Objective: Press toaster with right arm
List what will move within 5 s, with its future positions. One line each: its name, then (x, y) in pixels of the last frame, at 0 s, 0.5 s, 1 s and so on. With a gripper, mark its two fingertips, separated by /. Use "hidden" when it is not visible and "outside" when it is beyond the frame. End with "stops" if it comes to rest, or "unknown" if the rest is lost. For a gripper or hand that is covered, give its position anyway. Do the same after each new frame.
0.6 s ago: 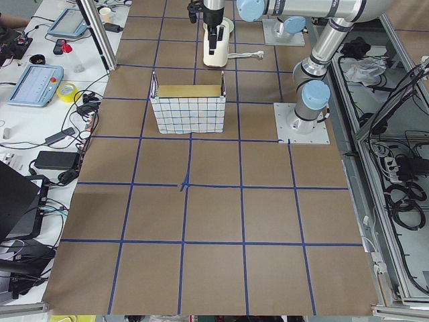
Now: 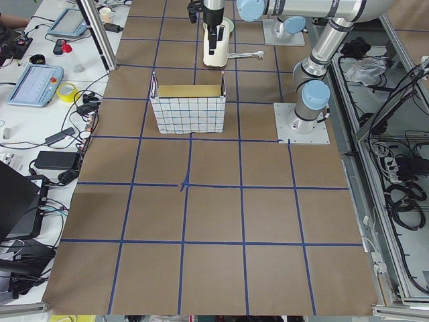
right gripper: outside outside outside outside outside (217, 13)/(217, 13) (217, 17)/(217, 17) (217, 21)/(217, 21) (217, 24)/(217, 24) (217, 26)/(217, 26) (217, 29)/(217, 29)

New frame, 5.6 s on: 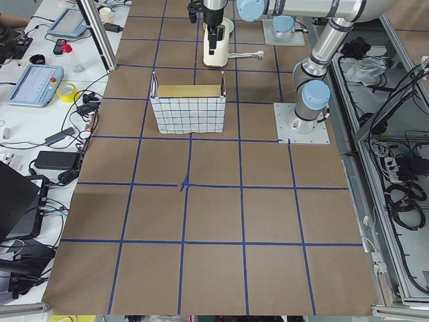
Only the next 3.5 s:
right gripper: (217, 33)/(217, 33) (217, 35)/(217, 35) (217, 35)/(217, 35) (217, 30)/(217, 30) (217, 22)/(217, 22) (217, 18)/(217, 18) outside outside

